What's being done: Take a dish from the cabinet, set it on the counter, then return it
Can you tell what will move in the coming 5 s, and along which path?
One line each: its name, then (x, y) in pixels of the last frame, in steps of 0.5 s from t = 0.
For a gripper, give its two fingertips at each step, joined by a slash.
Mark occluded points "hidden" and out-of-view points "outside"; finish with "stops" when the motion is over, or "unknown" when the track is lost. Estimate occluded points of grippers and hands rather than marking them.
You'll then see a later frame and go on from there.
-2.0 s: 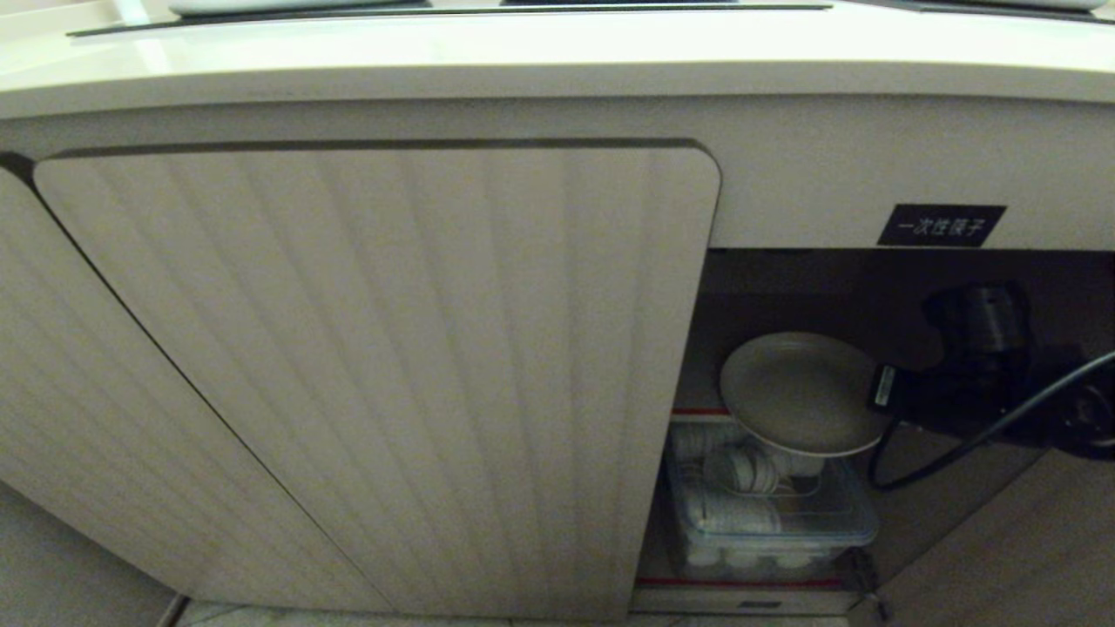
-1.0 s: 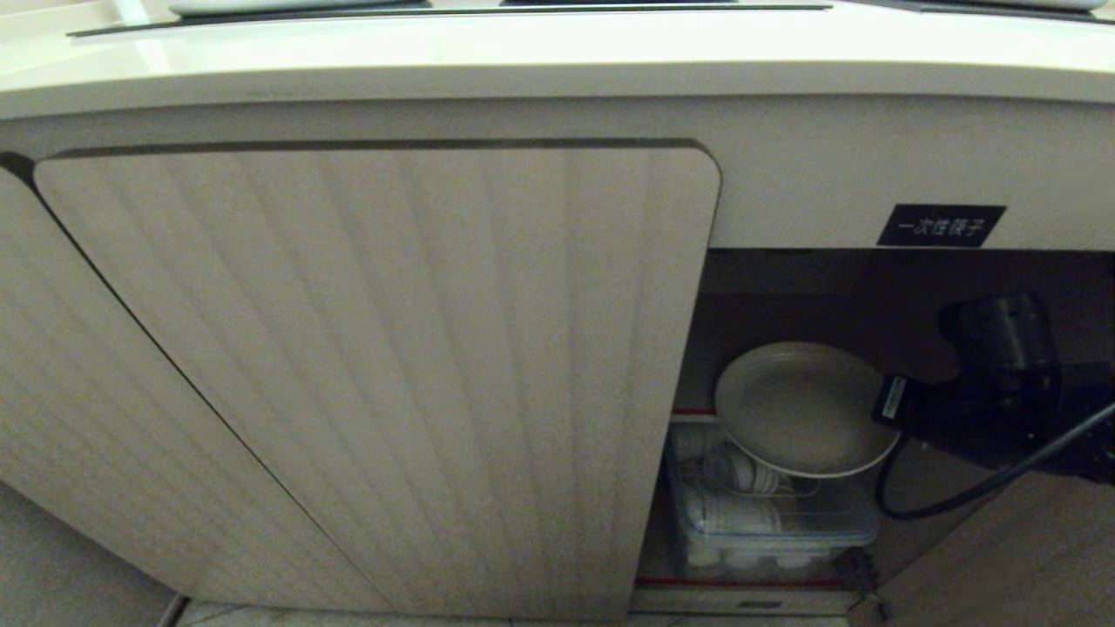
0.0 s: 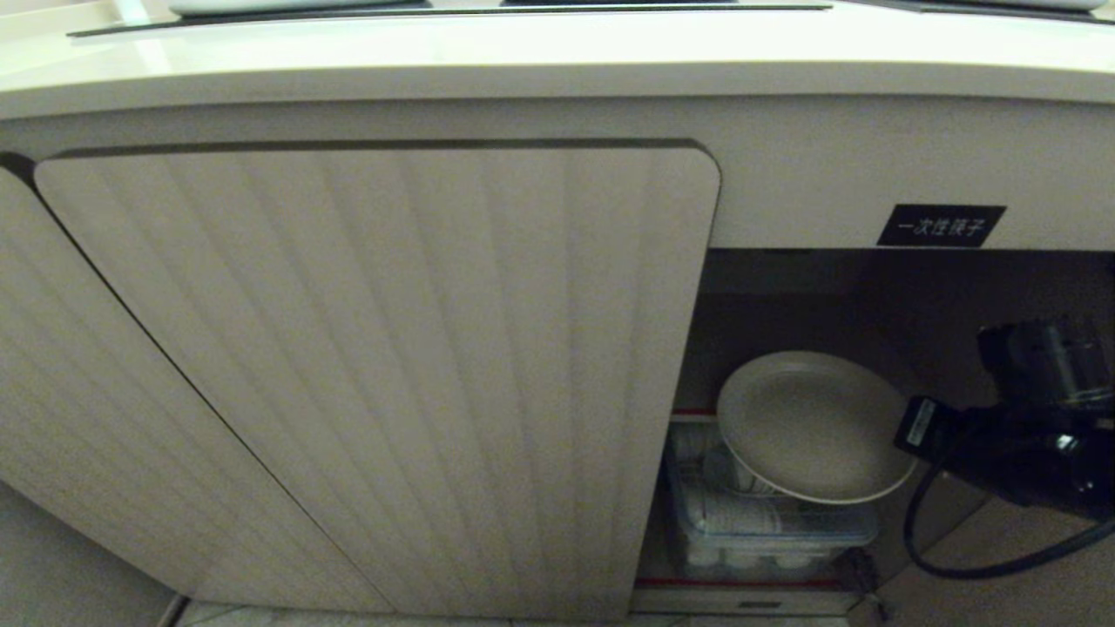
cream round plate: (817, 427) (827, 452) (837, 495) (841, 529) (843, 556) (845, 580) (850, 604) (854, 620) stops
robot's right gripper: (896, 424)/(901, 426) (908, 447)/(914, 449) (923, 489)/(929, 492) (928, 517)/(934, 520) (932, 548)/(938, 550) (936, 568)/(941, 571) (947, 595)/(953, 597) (952, 611)/(958, 613) (954, 616)/(960, 617) (953, 610)/(958, 612) (952, 605)/(957, 607)

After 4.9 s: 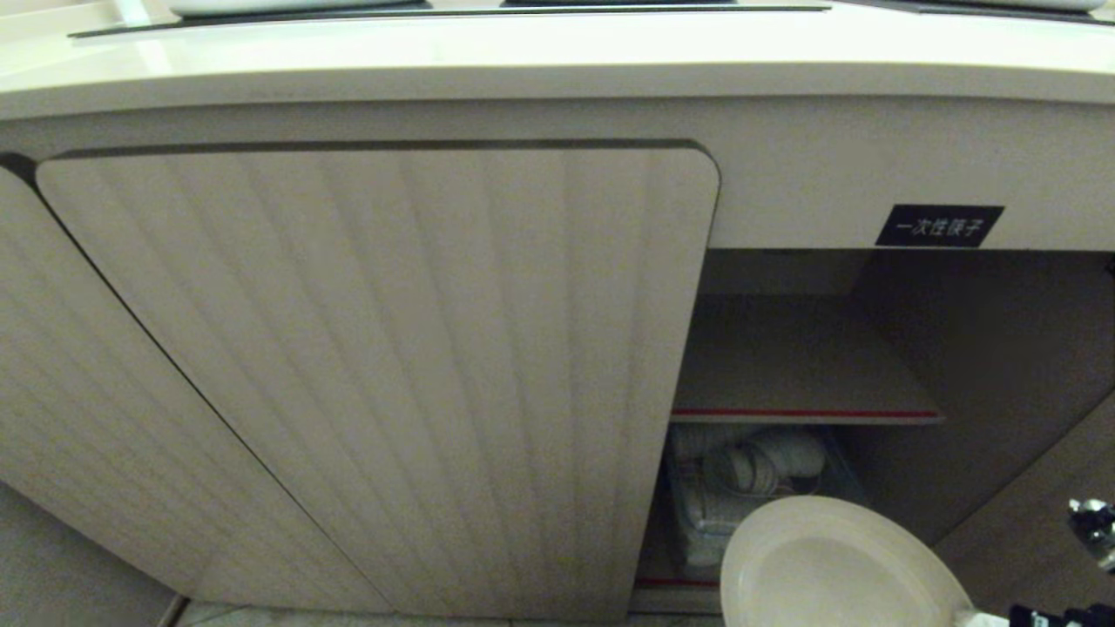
cream round plate: (852, 613) (852, 615) (849, 616) (845, 618) (840, 621) (837, 623) (837, 622) (830, 625) stops
robot's right gripper: (951, 604)/(957, 606) (952, 607)/(957, 608) (950, 607)/(955, 608) (944, 610)/(949, 611) (940, 613)/(946, 614) (939, 612)/(944, 613) (937, 614)/(942, 615) (927, 618)/(932, 619) stops

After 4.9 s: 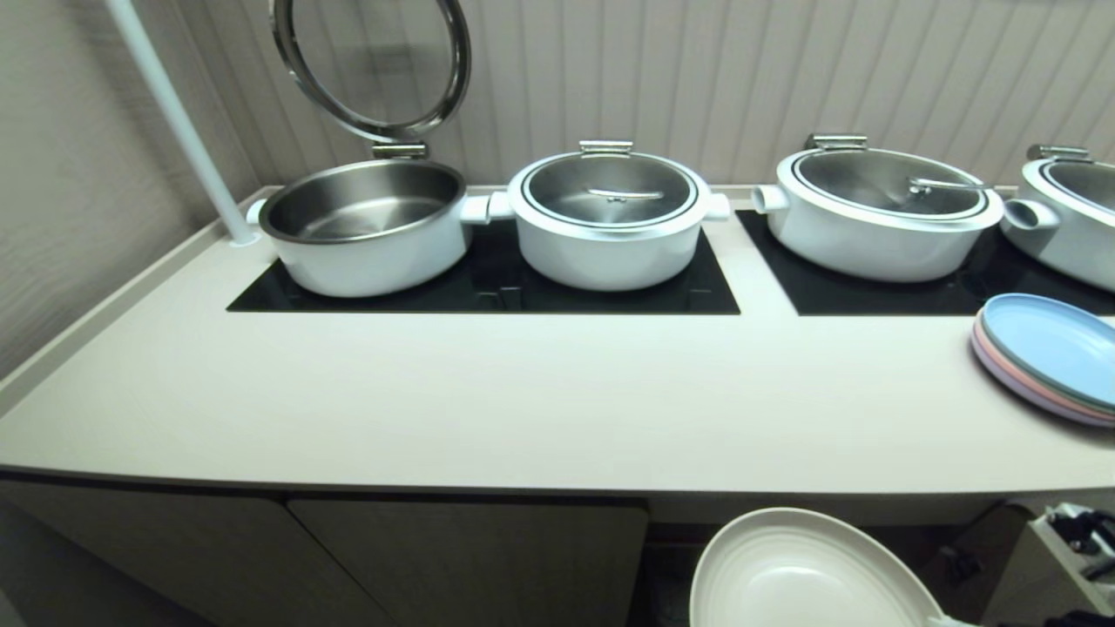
cream round plate: (822, 625) (822, 625) (821, 625) (819, 625) (817, 625) (804, 596) (790, 567) (782, 537) (771, 486) (767, 453) (754, 425)
robot's right gripper: (922, 614)/(927, 615) (922, 614)/(927, 614) (922, 614)/(927, 614) (922, 619)/(927, 620) (916, 610)/(921, 610) (901, 583)/(906, 583) (881, 556)/(886, 557) (863, 526)/(868, 528) (845, 468)/(850, 470) (839, 441)/(843, 443) (821, 420)/(825, 423)

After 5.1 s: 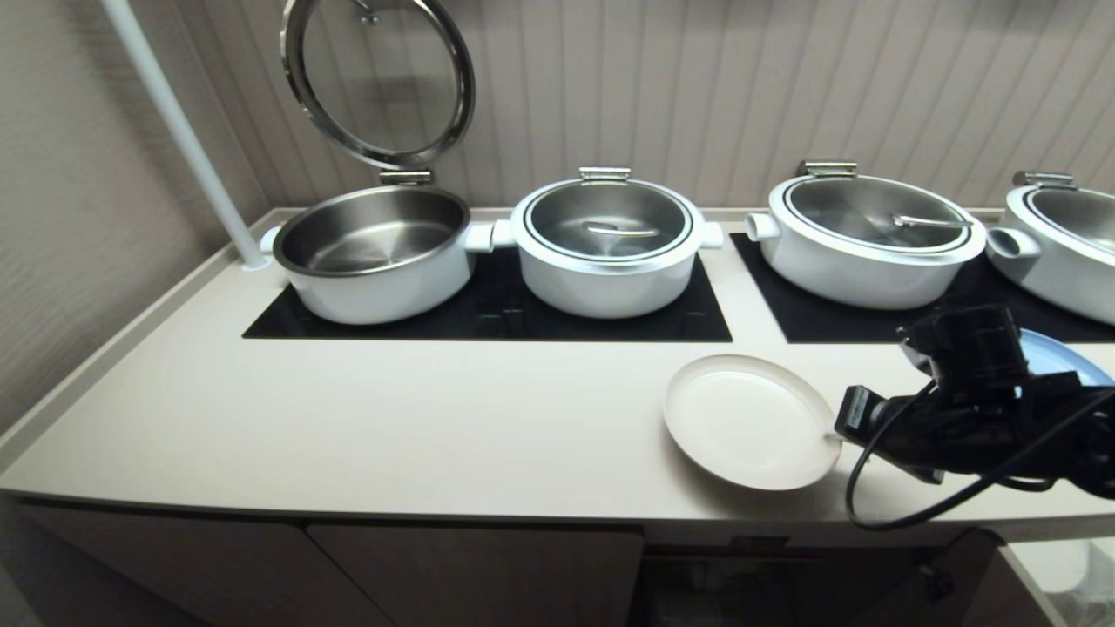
robot's right gripper: (819, 419)/(823, 421) (805, 415)/(809, 417) (800, 416)/(804, 418) (798, 413)/(802, 415) (780, 403)/(820, 424) (778, 396)/(836, 422) (789, 377)/(861, 392) (813, 382)/(861, 388) (852, 394)/(855, 395) (873, 422)/(876, 422) (934, 479)/(938, 478)

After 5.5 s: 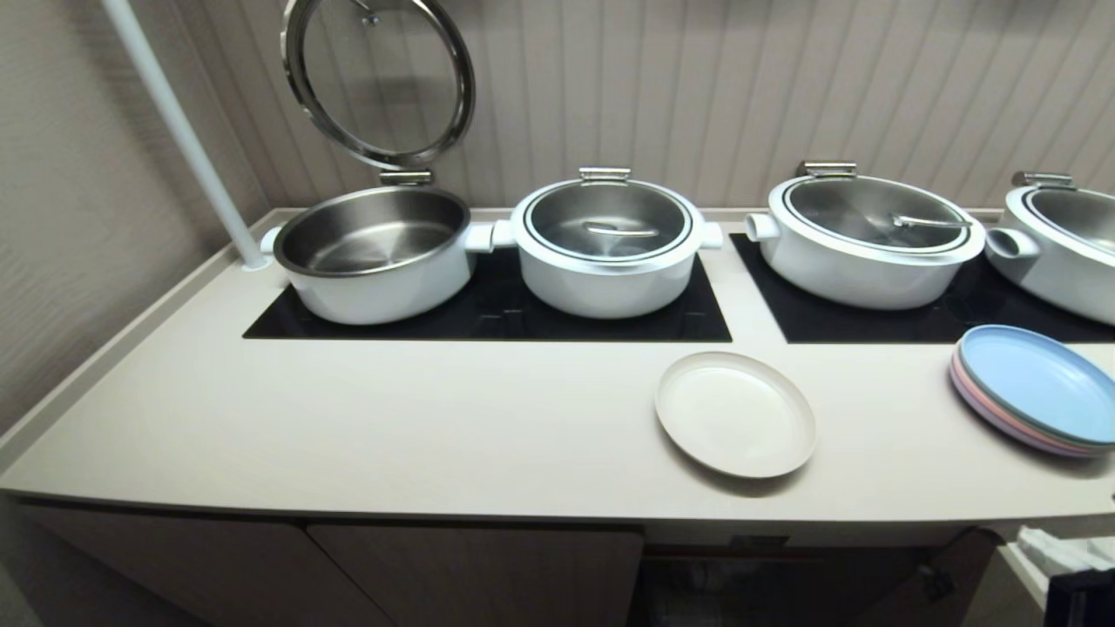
cream round plate: (735, 415) (735, 415) (735, 415) (735, 415) (735, 415) (735, 415) (739, 415) (764, 415) (790, 416) (811, 416) (814, 416)
robot's right gripper: (1022, 531)/(1026, 530) outside outside outside stops

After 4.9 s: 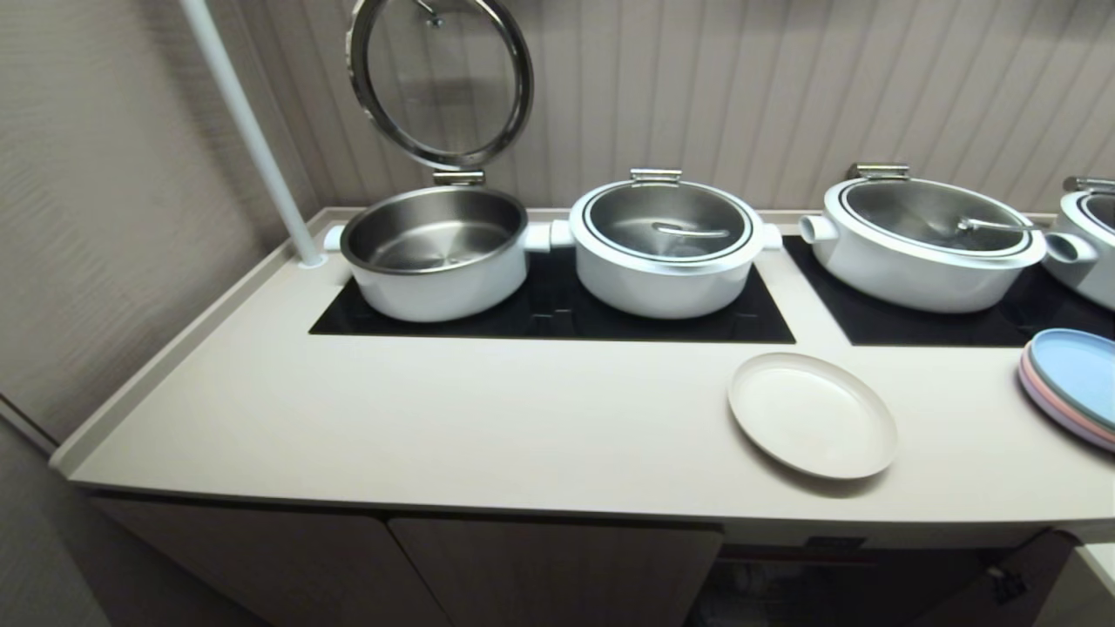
robot's right gripper: outside outside outside outside outside outside outside outside outside (1043, 374)/(1047, 375) (966, 394)/(969, 394)

